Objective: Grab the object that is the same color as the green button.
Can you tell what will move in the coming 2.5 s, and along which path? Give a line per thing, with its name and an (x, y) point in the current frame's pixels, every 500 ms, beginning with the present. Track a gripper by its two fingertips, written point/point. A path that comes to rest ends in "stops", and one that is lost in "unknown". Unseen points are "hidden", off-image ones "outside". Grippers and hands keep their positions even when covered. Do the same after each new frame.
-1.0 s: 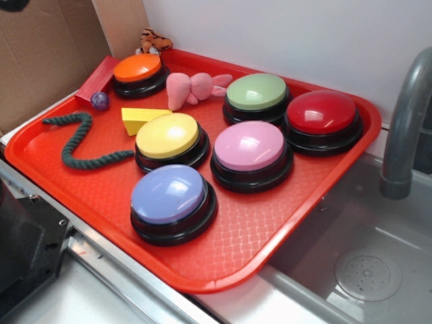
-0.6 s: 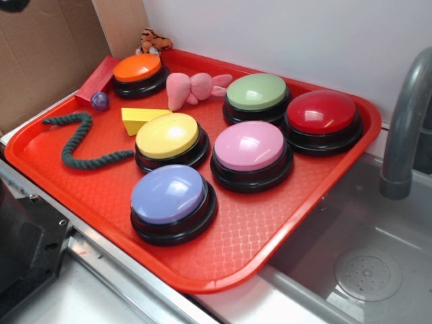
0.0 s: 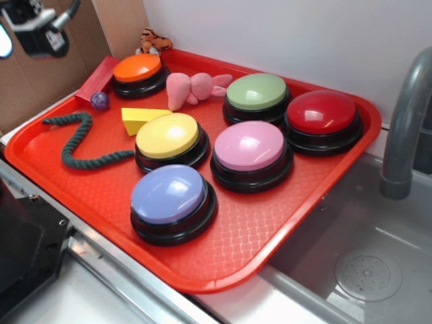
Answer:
dark green rope: (81, 142) (81, 142) (81, 142) (82, 142) (81, 141) (74, 131)
robot's right gripper: (6, 56)/(53, 56) (9, 108)/(56, 100) (36, 141)/(80, 132) (62, 151)/(91, 146) (70, 147)/(84, 145) (61, 113)/(74, 113)

